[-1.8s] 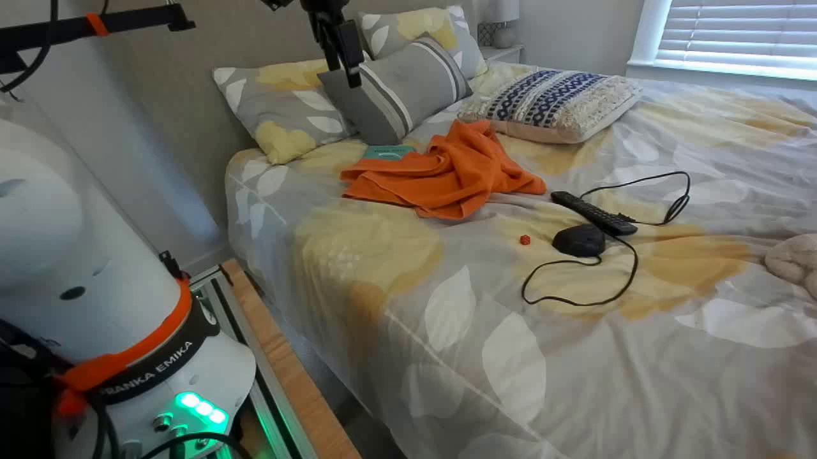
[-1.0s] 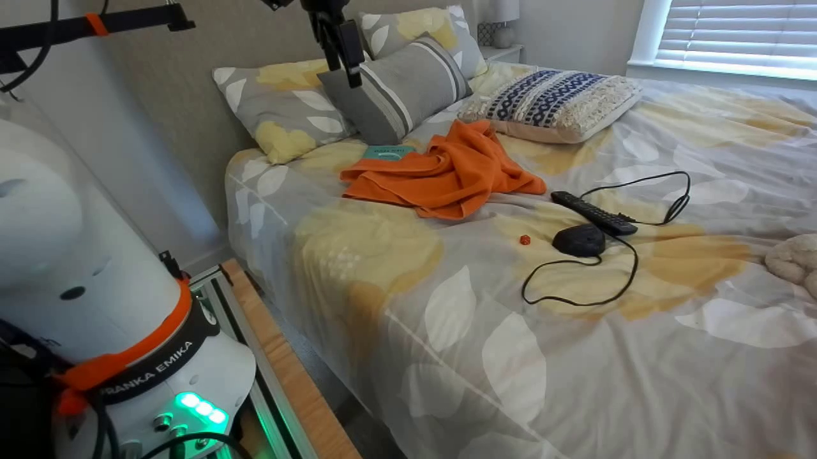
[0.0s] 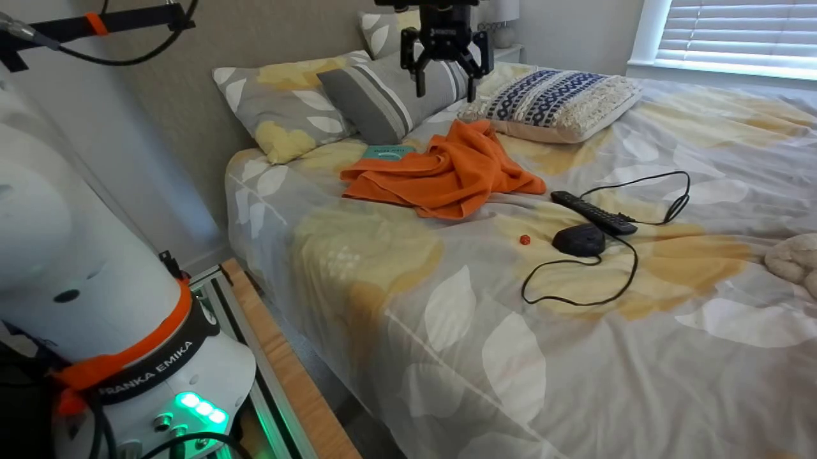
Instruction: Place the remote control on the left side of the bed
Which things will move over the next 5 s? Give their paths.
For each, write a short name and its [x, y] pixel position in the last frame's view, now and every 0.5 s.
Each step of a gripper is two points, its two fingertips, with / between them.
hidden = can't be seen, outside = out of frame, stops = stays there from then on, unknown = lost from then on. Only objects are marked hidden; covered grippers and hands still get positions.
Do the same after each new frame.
gripper: [469, 101]/[423, 97] [512, 118]/[464, 125] [515, 114]/[466, 123] [529, 113]/[480, 124] [574, 141]/[528, 153] [609, 164]/[565, 176] [618, 168]/[574, 180] [615, 178]/[573, 189] [609, 195]/[571, 207] [609, 202]/[575, 216] [609, 208]/[579, 221]

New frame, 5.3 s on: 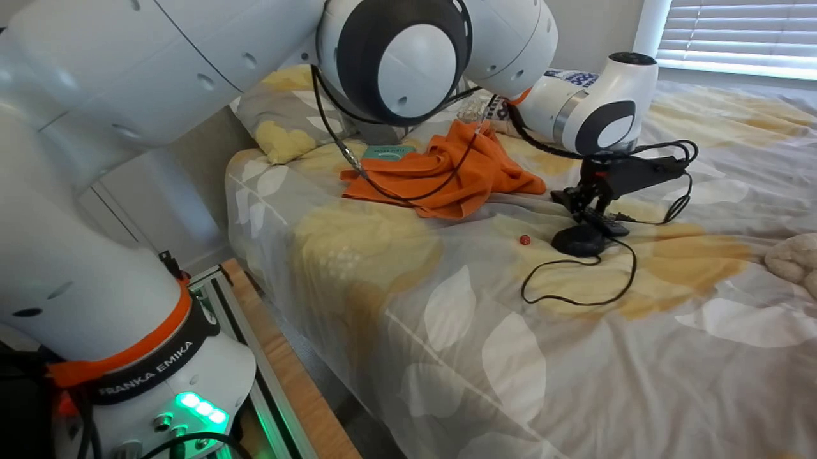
black remote control: [590, 213] [585, 211] [584, 205] [583, 200] [582, 195] [536, 180] [490, 164] [454, 159] [438, 174] [421, 188] [416, 207]
gripper: [598, 215]/[579, 222] [593, 213]/[573, 218] [590, 212]/[568, 217] [589, 213]/[569, 218] [590, 194]/[570, 200] [561, 151]/[543, 157] [500, 140]/[487, 144] [462, 155]/[451, 159] [453, 160]/[445, 164] [421, 180]/[417, 186] [422, 207]/[419, 217]

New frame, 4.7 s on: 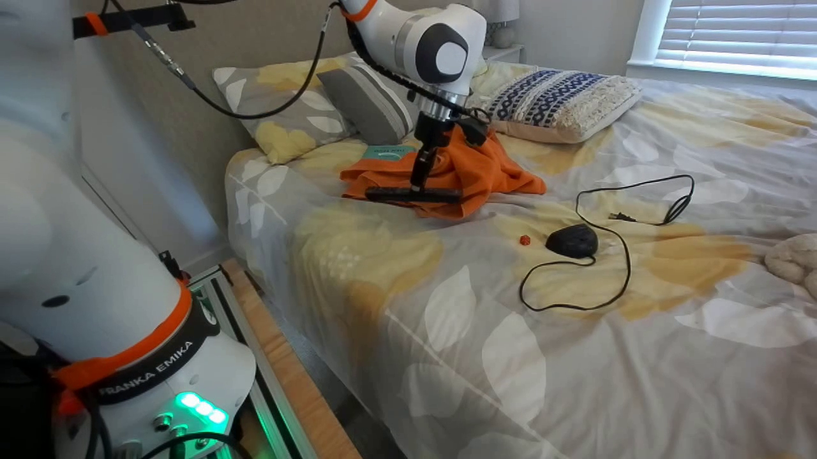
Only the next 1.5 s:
black remote control: [414, 195] [418, 217] [420, 231] [420, 231]
gripper: [418, 192]/[414, 200] [423, 216]/[419, 226] [421, 199]/[416, 214] [410, 160]/[406, 169]

